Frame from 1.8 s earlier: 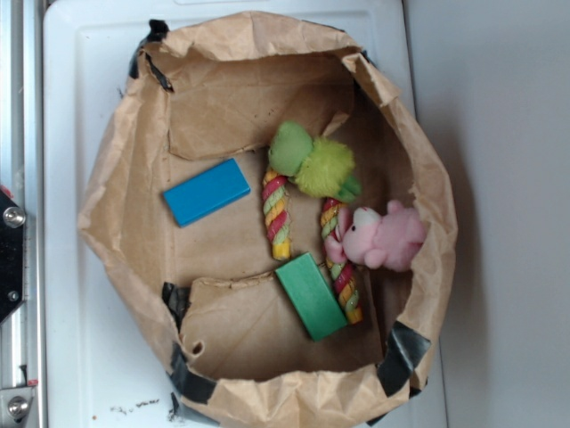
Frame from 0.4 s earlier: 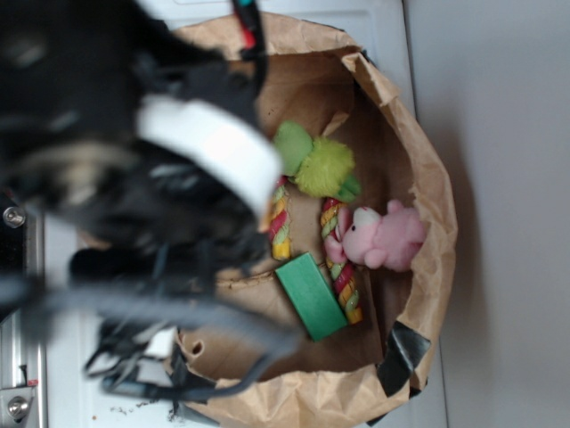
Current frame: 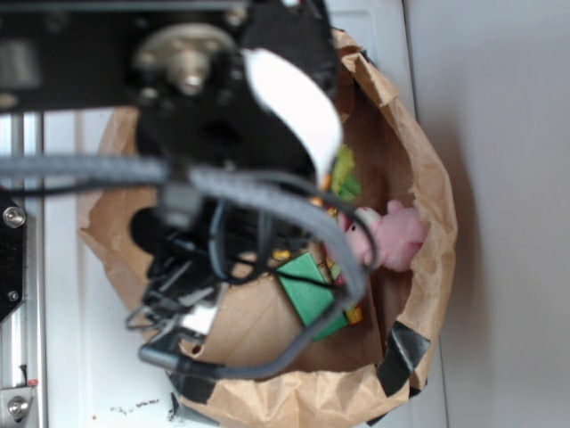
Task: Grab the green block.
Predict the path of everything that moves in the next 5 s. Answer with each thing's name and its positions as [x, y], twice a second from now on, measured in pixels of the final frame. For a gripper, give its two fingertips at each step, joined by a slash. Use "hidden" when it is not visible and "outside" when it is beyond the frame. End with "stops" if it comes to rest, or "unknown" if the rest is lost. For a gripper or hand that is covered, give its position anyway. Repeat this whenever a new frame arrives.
gripper: [227, 299]/[289, 210] [269, 279]/[327, 202] [278, 299]/[338, 227] [281, 299]/[341, 229] [283, 299]/[343, 230] [274, 301]/[333, 237] [269, 307]/[329, 246] [271, 317]/[330, 256] [273, 322]/[333, 262] [274, 323]/[333, 264] [274, 322]/[334, 267]

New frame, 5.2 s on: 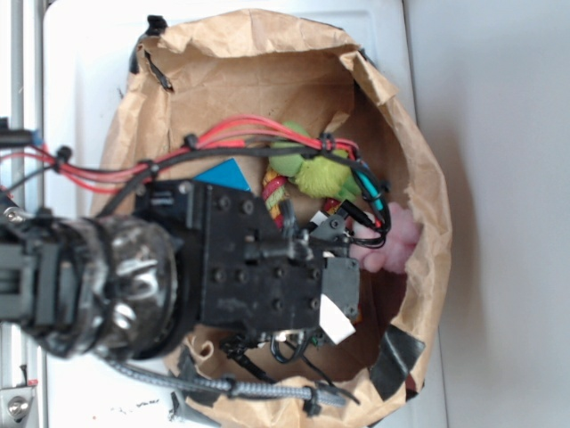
green block: [311, 300] [310, 301] [310, 302] [310, 304] [309, 314] [310, 320] [312, 321] [329, 313] [338, 287] [339, 255] [304, 197]
gripper: [274, 321]/[334, 267] [271, 319]/[331, 267] [267, 317]/[327, 266] [267, 316]/[324, 269] [278, 319]/[313, 287] [285, 326]/[314, 294] [287, 327]/[314, 295] [303, 321]/[327, 286] [311, 296]/[331, 260] [310, 265]/[328, 227] [274, 209]/[293, 169]

